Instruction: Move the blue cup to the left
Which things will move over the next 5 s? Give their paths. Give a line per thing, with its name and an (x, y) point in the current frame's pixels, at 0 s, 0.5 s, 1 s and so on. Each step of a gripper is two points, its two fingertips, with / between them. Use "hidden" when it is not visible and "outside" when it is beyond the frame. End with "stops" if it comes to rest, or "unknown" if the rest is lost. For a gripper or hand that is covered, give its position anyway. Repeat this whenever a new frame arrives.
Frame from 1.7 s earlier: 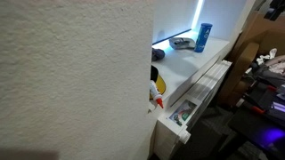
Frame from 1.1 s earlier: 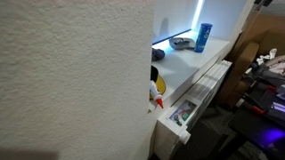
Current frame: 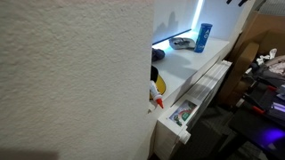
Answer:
gripper: (239, 5)/(228, 3) (227, 6)/(220, 1) (225, 16)/(218, 12) (221, 26)/(213, 23) (217, 24)/(209, 21) (215, 20)/(206, 18) (216, 18)/(207, 16) (218, 15)/(208, 13) (211, 22)/(203, 19) (213, 23)/(204, 20) (213, 24)/(204, 21)

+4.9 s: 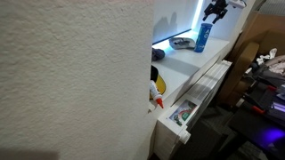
blue tennis ball can: (203, 38) (203, 38) (203, 38) (204, 37) (205, 33) (202, 20) (192, 0) (187, 14) (181, 29) (172, 35) (163, 41)
gripper: (213, 23)/(204, 21) (211, 27)/(202, 25) (211, 30)/(202, 28) (211, 30)/(202, 28) (211, 26)/(203, 26) (208, 12)/(200, 13) outside outside (184, 15)/(180, 16) (173, 30)/(169, 33) (168, 30)/(163, 31)

